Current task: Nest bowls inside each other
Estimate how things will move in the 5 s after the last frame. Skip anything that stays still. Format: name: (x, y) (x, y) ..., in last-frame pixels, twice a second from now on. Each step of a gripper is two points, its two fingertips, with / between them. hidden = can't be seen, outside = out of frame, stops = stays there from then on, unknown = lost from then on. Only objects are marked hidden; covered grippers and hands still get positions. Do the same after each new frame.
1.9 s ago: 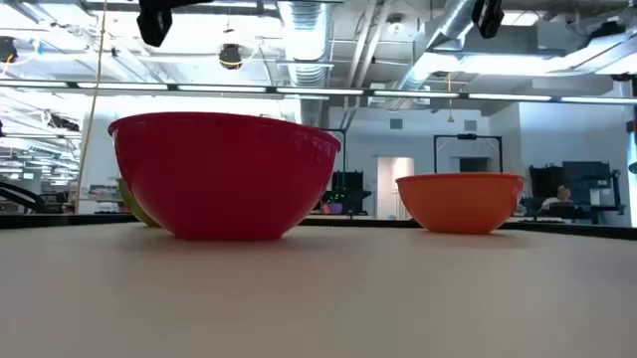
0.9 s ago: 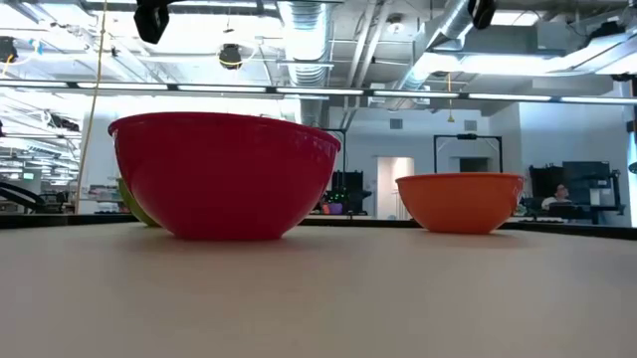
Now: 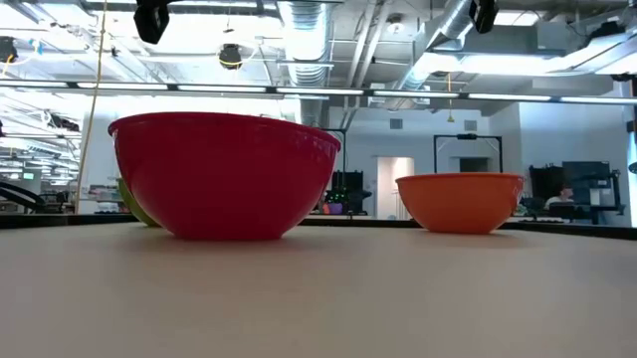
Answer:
robot's left gripper: outside outside (208, 13)/outside (206, 25)/outside stops
robot's right gripper: outside outside outside outside outside/(416, 14) (419, 4)/(419, 36) (445, 53)/(448, 68) (454, 106)/(455, 113) (459, 143)/(459, 144) (472, 165)/(472, 166) (471, 173)/(472, 174)

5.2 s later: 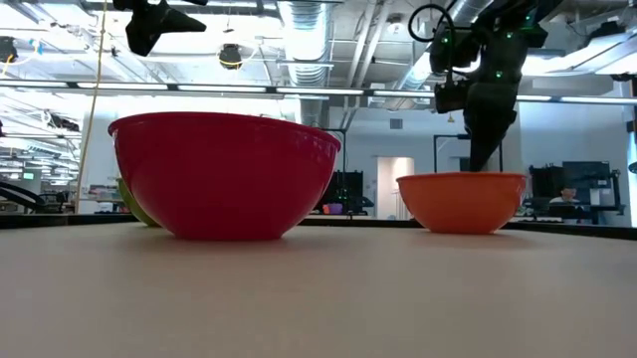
large red bowl: (225, 175) (225, 175) (225, 175) (225, 175) (225, 175) (225, 175) (225, 175) (225, 175) (234, 173) (263, 167) (268, 178)
orange bowl: (462, 202) (470, 201) (474, 201) (479, 201) (479, 195) (461, 161) (423, 114) (381, 67) (304, 82) (273, 124) (267, 129)
robot's left gripper: (206, 25)/(207, 3) (206, 25)/(207, 3) (206, 25)/(207, 3) (206, 25)/(207, 3) (206, 25)/(207, 3) (206, 26)/(207, 3) (206, 27)/(207, 5) (206, 31)/(209, 10) (214, 2)/outside stops
robot's right gripper: (472, 172)/(472, 172) (469, 168)/(469, 169) (469, 166)/(470, 173) (477, 198)/(477, 201) (470, 181)/(470, 181) (454, 142)/(454, 142) (421, 81)/(421, 81) (384, 17)/(384, 17) (288, 1)/(288, 2) (277, 102)/(277, 102) (266, 110)/(266, 113)

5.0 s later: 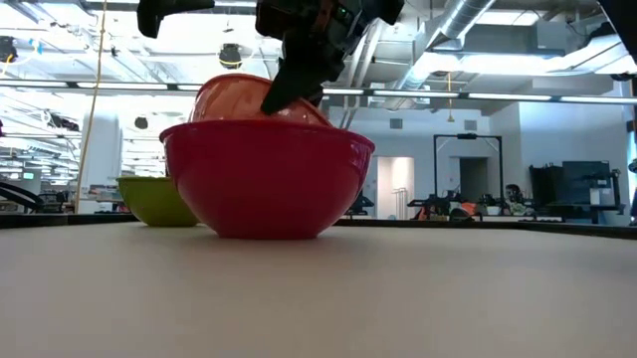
robot's left gripper: (215, 1)/outside (214, 3)/outside (206, 32)/(209, 14) (188, 67)/(191, 59) (171, 99)/(175, 95) (166, 146)/(167, 146) (165, 155)/(167, 154) (161, 169)/(163, 167) (174, 183)/(177, 182) (186, 177)/(186, 177) (186, 161)/(189, 160)
robot's right gripper: (266, 110)/(266, 113) (260, 86)/(261, 110) outside outside outside outside outside outside outside outside outside

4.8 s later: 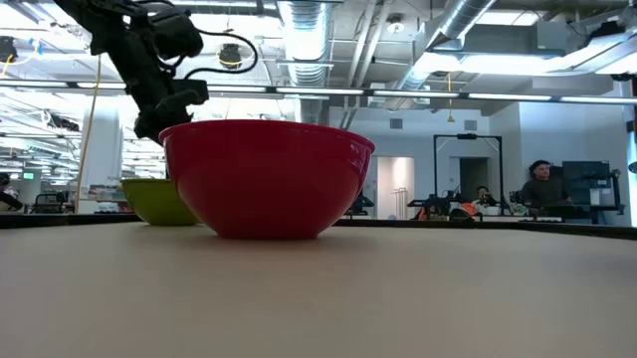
lime green bowl: (169, 202) (169, 202) (169, 202) (166, 195) (163, 189) (159, 182) (175, 135) (197, 110) (225, 100) (252, 89) (265, 122)
robot's left gripper: (191, 162)/(193, 161) (178, 164)/(180, 164) (169, 168)/(171, 168) (161, 183)/(162, 183) (169, 194)/(170, 194) (185, 161)/(185, 161) (190, 116)/(191, 116) (205, 58)/(205, 58) (230, 43)/(230, 43) (245, 71)/(245, 71) (266, 105)/(266, 105)

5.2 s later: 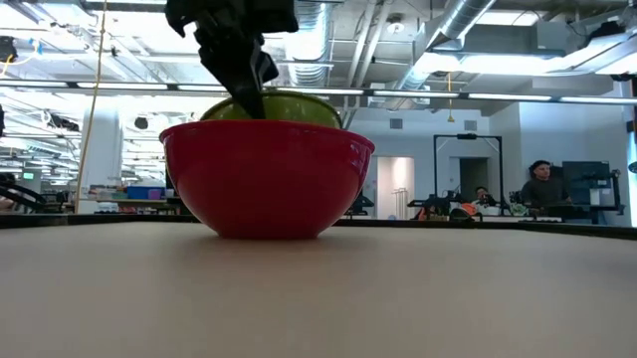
robot's left gripper: (263, 119)/(263, 119) (268, 125)/(267, 124) (286, 112)/(284, 107) (285, 117)/(281, 106) (288, 121)/(287, 105) (294, 92)/(295, 69) (256, 64)/(258, 48) (218, 49)/(221, 39) stops
robot's right gripper: outside outside outside outside outside outside outside outside outside/(597, 2) outside outside

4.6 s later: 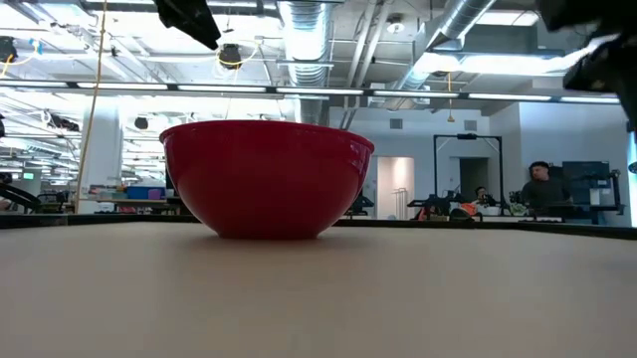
teal bowl: hidden hidden (629, 187) (611, 183) (564, 157) (449, 55) (358, 55) (291, 91) (273, 124) hidden hidden
robot's left gripper: (217, 48)/(220, 39) (217, 47)/(220, 38) (217, 47)/(219, 38) (218, 47)/(219, 38) (218, 47)/(219, 38) (218, 47)/(220, 38) (230, 37)/(233, 29) (236, 31)/(240, 22) (236, 31)/(240, 22) (236, 31)/(240, 22) (231, 36)/(235, 27)
robot's right gripper: outside outside outside outside (553, 113)/(553, 113) (461, 48)/(461, 48) (386, 69)/(386, 69) (330, 95)/(330, 95) (305, 137)/(305, 137) (295, 148)/(299, 154) (297, 132)/(310, 154)

